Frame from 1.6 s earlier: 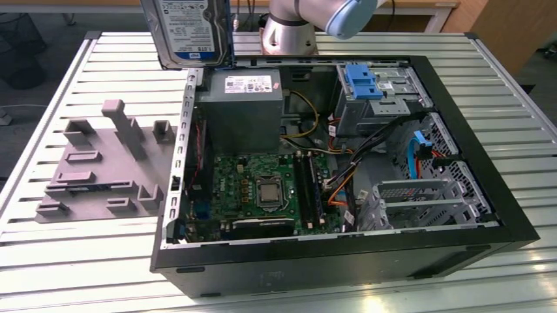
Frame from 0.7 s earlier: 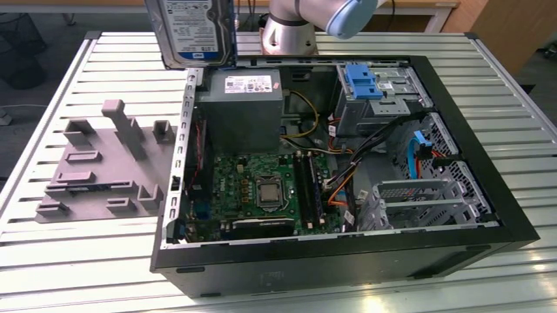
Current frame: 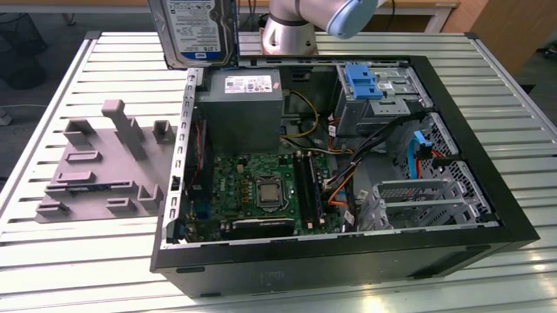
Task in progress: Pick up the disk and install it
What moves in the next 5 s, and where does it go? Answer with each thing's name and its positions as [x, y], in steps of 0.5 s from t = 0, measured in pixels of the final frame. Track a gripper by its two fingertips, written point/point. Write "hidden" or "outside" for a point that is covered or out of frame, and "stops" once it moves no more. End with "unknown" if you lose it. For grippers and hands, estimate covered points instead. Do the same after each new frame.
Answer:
hard disk in blue caddy: [194, 17] [196, 17] [198, 17] [200, 17] [203, 17] [205, 17] [206, 17] stops
gripper: outside outside outside outside outside outside stops

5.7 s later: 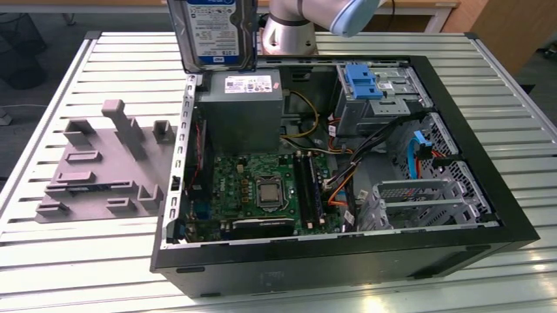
hard disk in blue caddy: [213, 21] [218, 20] [223, 20] [227, 20] [232, 20] [236, 20] [240, 20] [244, 20] stops
gripper: outside/[184, 1] outside/[190, 1] outside/[195, 1] outside/[199, 1] outside/[204, 1] outside/[209, 1] outside/[213, 1] outside/[217, 1] outside/[221, 1] stops

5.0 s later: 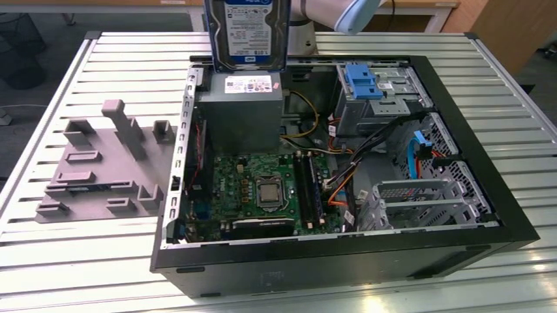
hard disk in blue caddy: [248, 20] [249, 23] [250, 26] [253, 27] [258, 27] [264, 27] [270, 27] [276, 27] [281, 27] [286, 28] [291, 27]
gripper: outside/[222, 1] outside/[222, 4] outside/[222, 7] outside/[224, 8] outside/[230, 8] outside/[238, 8] outside/[245, 8] outside/[251, 8] outside/[257, 8] outside/[262, 8] outside/[268, 8]

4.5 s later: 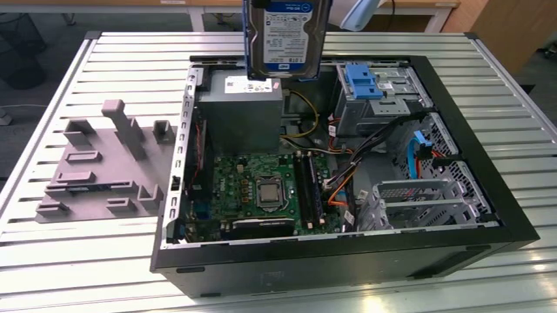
hard disk in blue caddy: [286, 28] [291, 27] [293, 27] [293, 27] [294, 28] [294, 30] [294, 31] [295, 32] stops
gripper: outside/[262, 8] outside/[268, 8] outside/[269, 8] outside/[269, 8] outside/[270, 9] outside/[270, 10] [269, 1]/[270, 12] stops

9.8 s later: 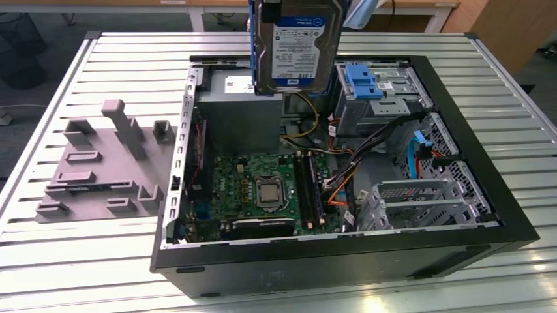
hard disk in blue caddy: [298, 41] [298, 42] [298, 43] [298, 44] [298, 44] [298, 45] [298, 45] [299, 47] [299, 49] [300, 52] [300, 55]
gripper: [270, 11]/[272, 22] [270, 11]/[272, 23] [271, 12]/[272, 23] [271, 13]/[272, 24] [271, 14]/[272, 25] [271, 14]/[272, 26] [271, 15]/[272, 27] [271, 15]/[272, 27] [271, 17]/[273, 29] [272, 20]/[273, 33] [273, 25]/[274, 38]

